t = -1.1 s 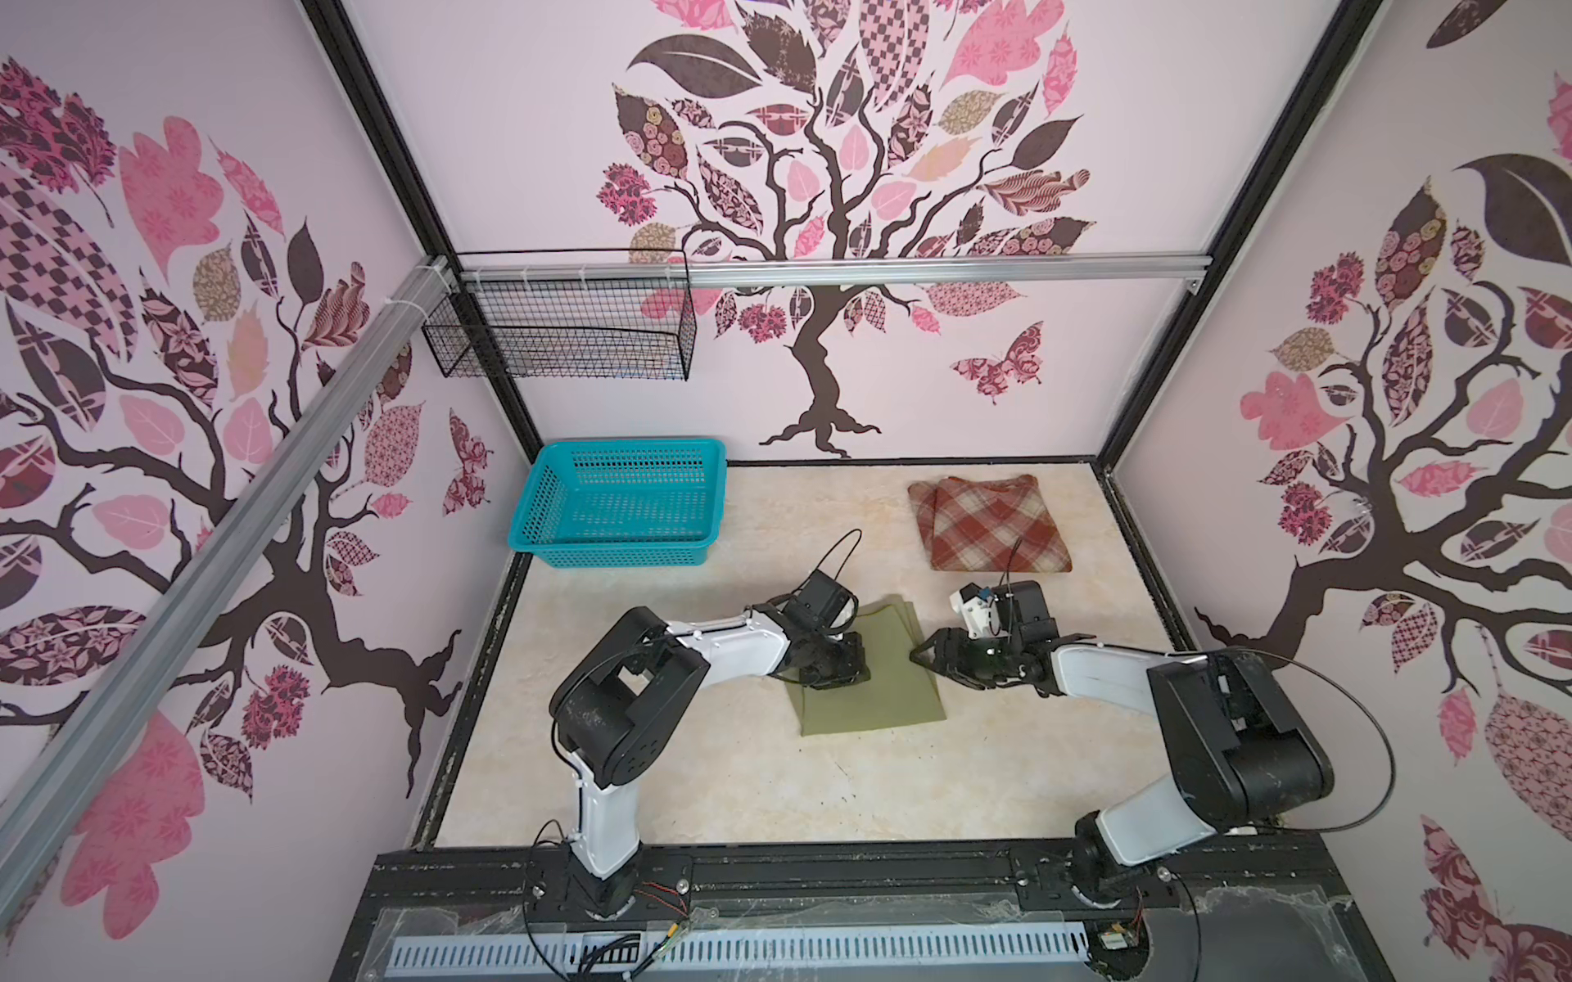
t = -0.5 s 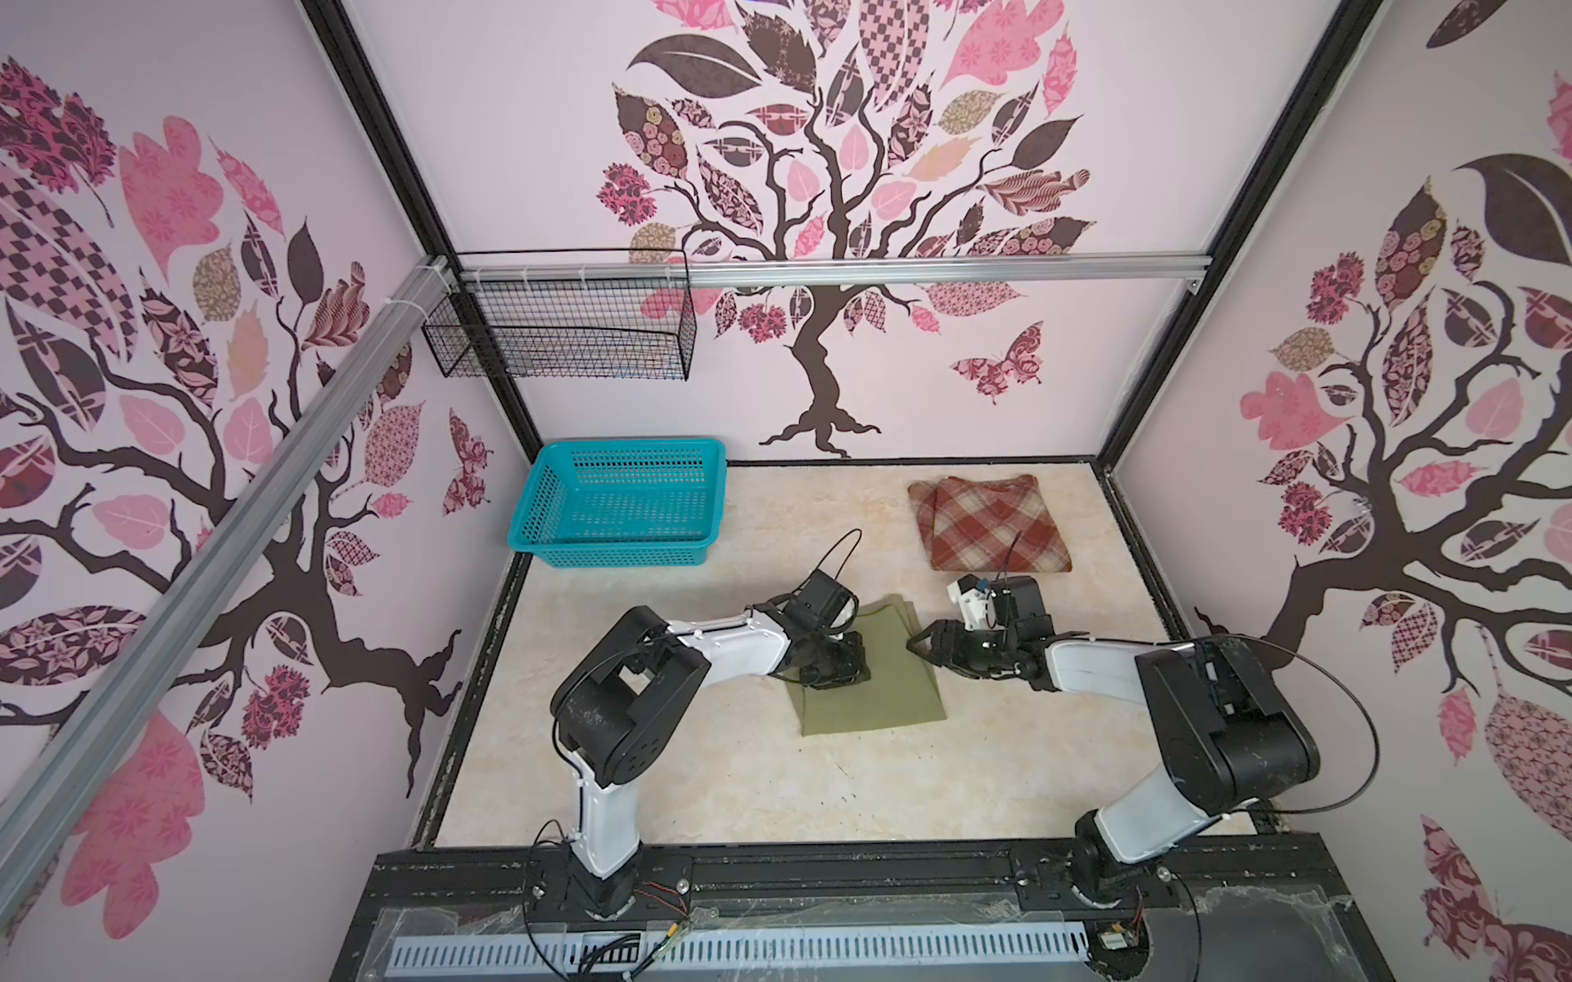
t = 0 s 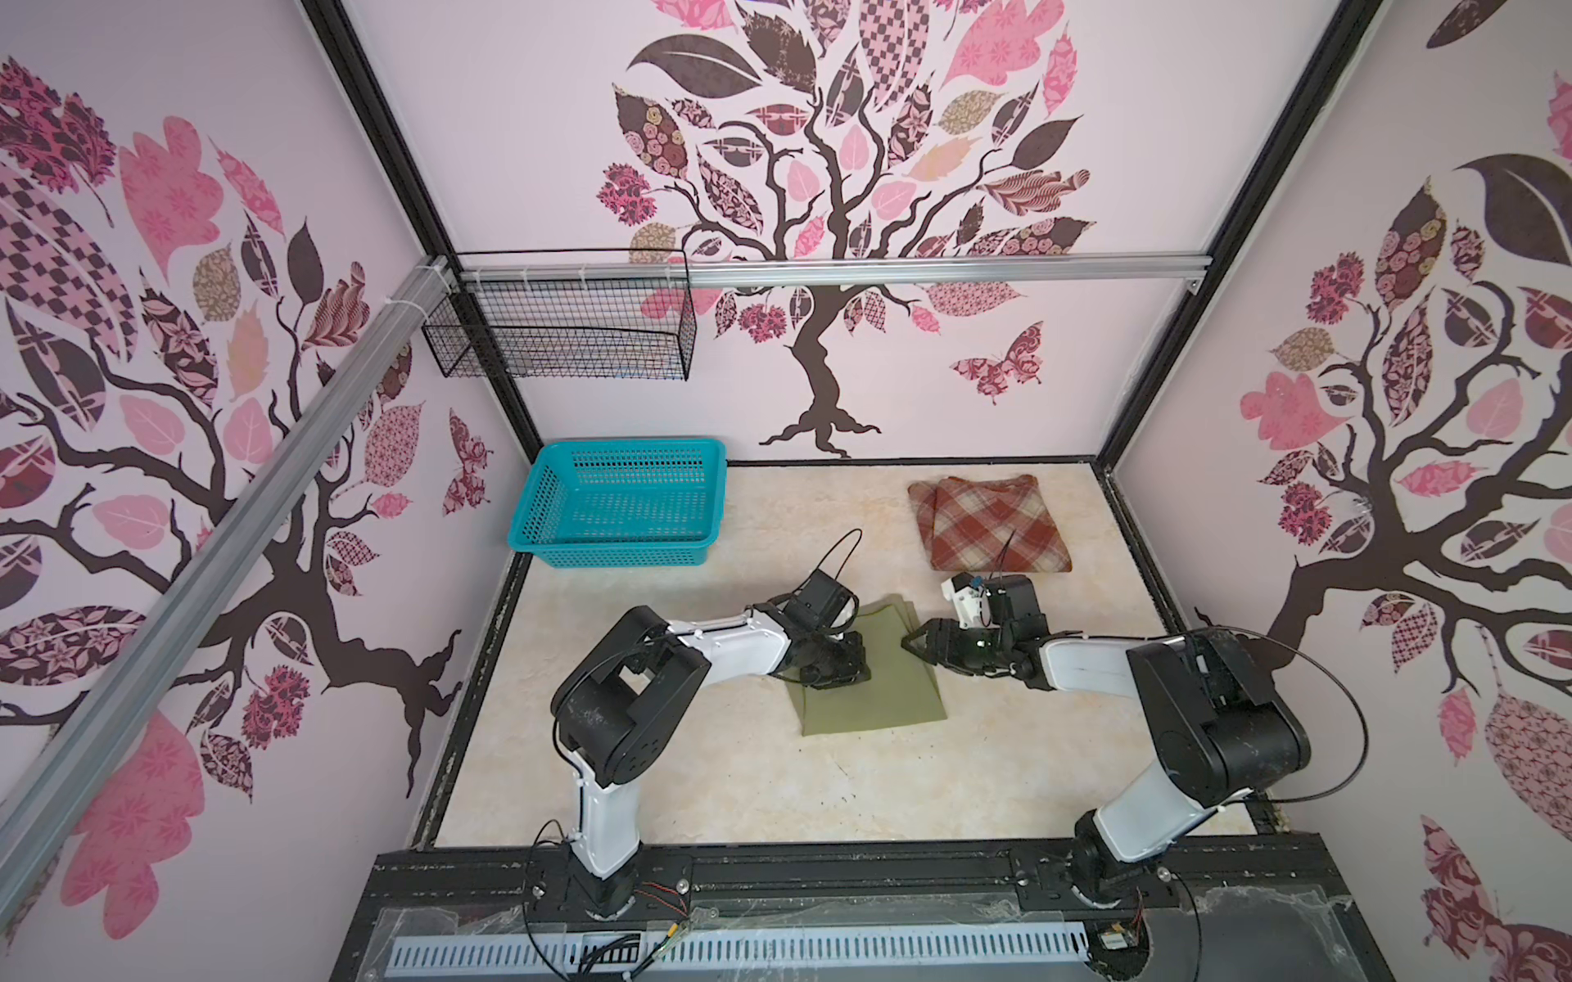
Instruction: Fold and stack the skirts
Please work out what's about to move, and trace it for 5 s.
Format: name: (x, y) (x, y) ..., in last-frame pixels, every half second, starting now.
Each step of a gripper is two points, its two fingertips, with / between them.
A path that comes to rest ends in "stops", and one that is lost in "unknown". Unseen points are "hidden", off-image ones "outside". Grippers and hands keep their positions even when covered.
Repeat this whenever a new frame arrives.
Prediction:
olive green folded skirt: (867, 670) (867, 670) (867, 670) (869, 670) (869, 670) (873, 651) (882, 609) (900, 562) (927, 524) (955, 506) (974, 506)
robot's left gripper: (859, 678)/(868, 676) (859, 678)/(868, 676) (859, 678)/(868, 676) (859, 678)/(868, 676) (859, 678)/(868, 676) (836, 641)/(844, 638) (815, 651)/(824, 648) (811, 647)/(820, 645) (808, 649)/(817, 646) (807, 655)/(816, 652) (804, 662)/(814, 659)
robot's right gripper: (902, 645)/(923, 653) (901, 647)/(919, 654) (897, 646)/(917, 653) (891, 644)/(906, 650) (898, 654)/(899, 654) (899, 623)/(901, 623) (905, 578)/(907, 578) (915, 529)/(917, 529) (940, 484)/(942, 484) (967, 468)/(969, 469) (1001, 471)/(1002, 472)

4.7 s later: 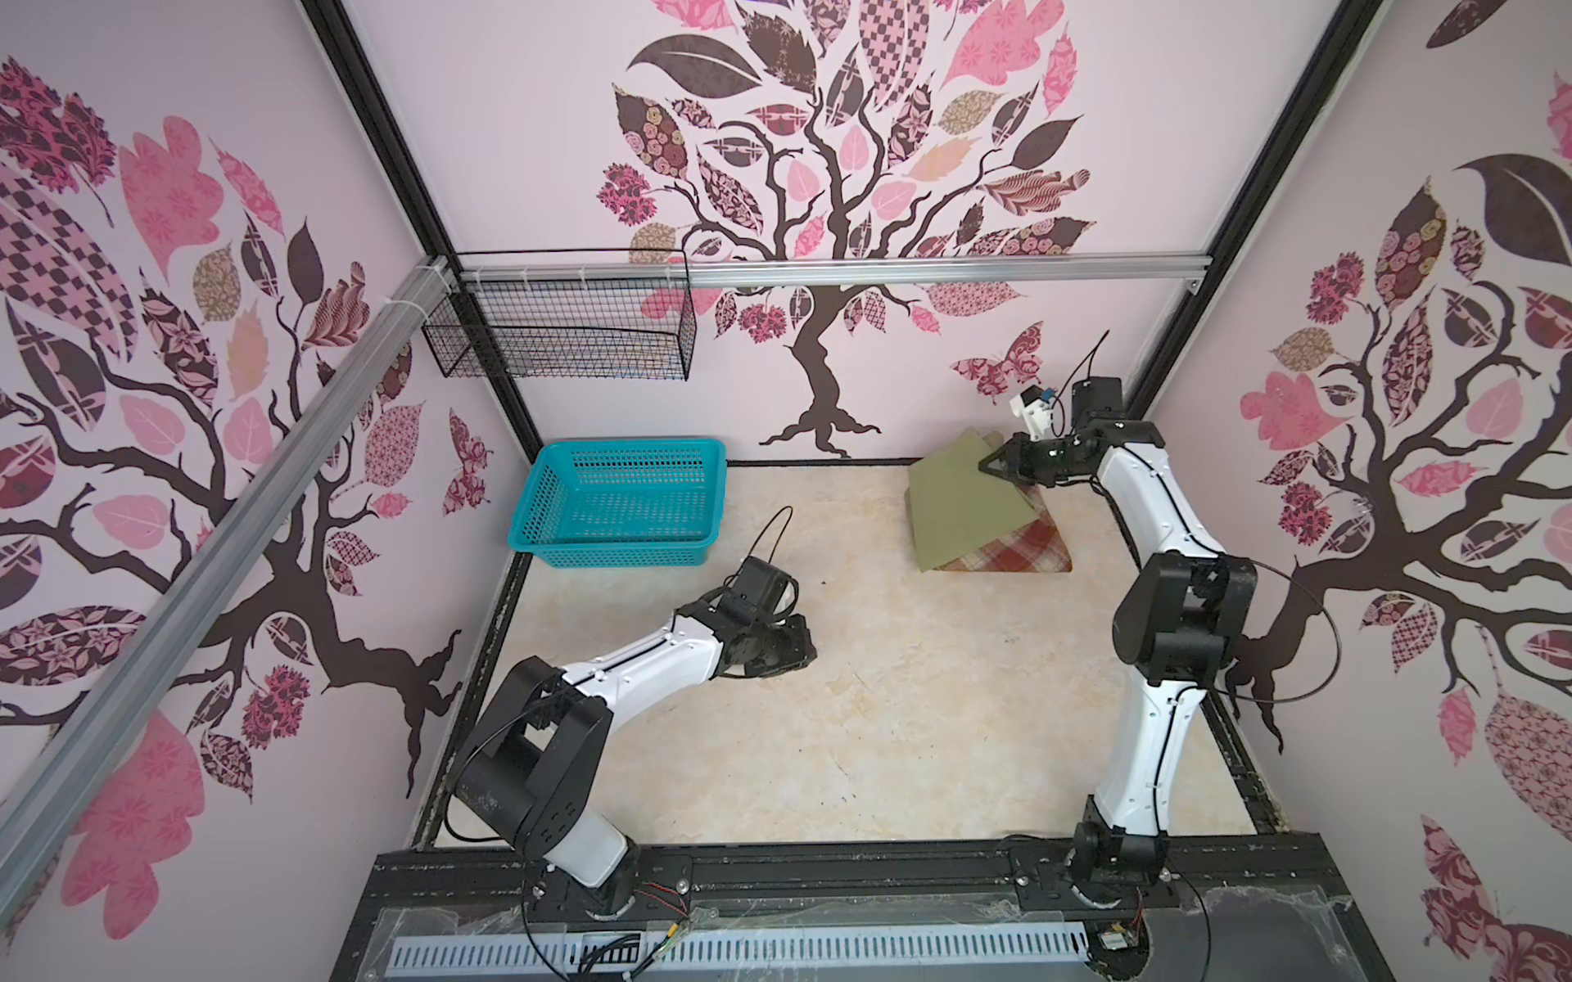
robot's left gripper: (805, 658)/(815, 655) (805, 659)/(814, 656) (806, 655)/(815, 652) (810, 647)/(820, 644) (811, 648)/(821, 646) (810, 653)/(819, 650) (788, 622)/(797, 619) (654, 564)/(699, 537) (570, 577)/(628, 551) (584, 606)/(642, 590) (607, 591)/(663, 585)
robot's right gripper: (982, 465)/(983, 466) (1007, 475)/(1009, 476) (1015, 478)/(1016, 479) (1022, 486)/(1023, 487) (1022, 495)/(1023, 496) (1023, 491)/(1037, 500) (1048, 477)/(1072, 491) (998, 537)/(1043, 557) (1017, 563)/(1068, 580) (1009, 578)/(1066, 589) (1005, 579)/(1062, 586)

